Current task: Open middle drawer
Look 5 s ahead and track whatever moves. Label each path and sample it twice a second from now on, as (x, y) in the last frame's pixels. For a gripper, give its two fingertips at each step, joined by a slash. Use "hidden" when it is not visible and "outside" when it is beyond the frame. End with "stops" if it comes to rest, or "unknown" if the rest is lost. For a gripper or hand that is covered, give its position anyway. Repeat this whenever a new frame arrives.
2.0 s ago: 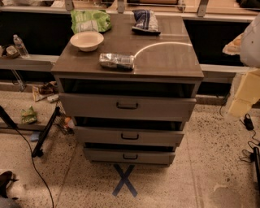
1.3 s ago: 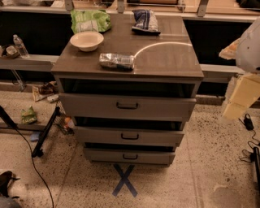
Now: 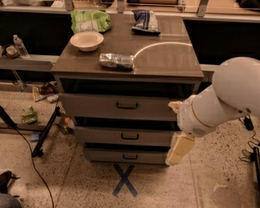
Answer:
robot gripper: (169, 104)/(169, 164) (161, 114)/(158, 166) (156, 119)/(153, 167) (152, 121)/(150, 168) (150, 121)/(149, 167) (151, 121)/(149, 167) (152, 126)/(150, 168) (152, 126)/(151, 167) (152, 125)/(153, 162) (151, 125)/(153, 157) (151, 129)/(152, 148)

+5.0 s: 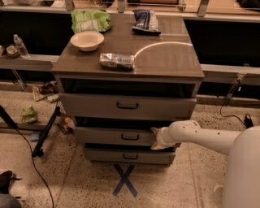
grey drawer with black handle: (128, 133) (128, 136) (128, 137) (128, 139) (128, 139) (128, 139) (128, 139) (128, 139) (128, 139) (127, 143) (127, 145)
robot gripper: (151, 129)/(152, 148) (153, 135)/(153, 146) (154, 139)/(154, 148) (154, 142)/(154, 150) (154, 141)/(154, 148) (150, 133)/(157, 162) (148, 131)/(158, 168) (148, 136)/(155, 168) (148, 142)/(152, 161) (149, 149)/(151, 157) (150, 153)/(152, 159)

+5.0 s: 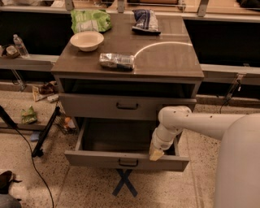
grey drawer with black handle: (127, 145) (127, 145) (127, 145) (127, 145) (127, 145) (127, 145) (127, 145) (127, 147) (127, 151) (126, 155) (126, 156)
robot gripper: (150, 153)/(152, 159) (151, 152)/(152, 157) (151, 150)/(153, 154) (151, 147)/(152, 150) (150, 147)/(152, 150) (148, 150)/(149, 152) (145, 152)/(147, 154) (145, 154)/(146, 157) (145, 161)/(146, 163) (143, 166)/(144, 169) (145, 164)/(146, 167)

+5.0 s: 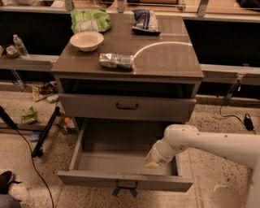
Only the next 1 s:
robot gripper: (145, 164)/(146, 167) (154, 150)/(154, 152) (162, 138)/(162, 140)

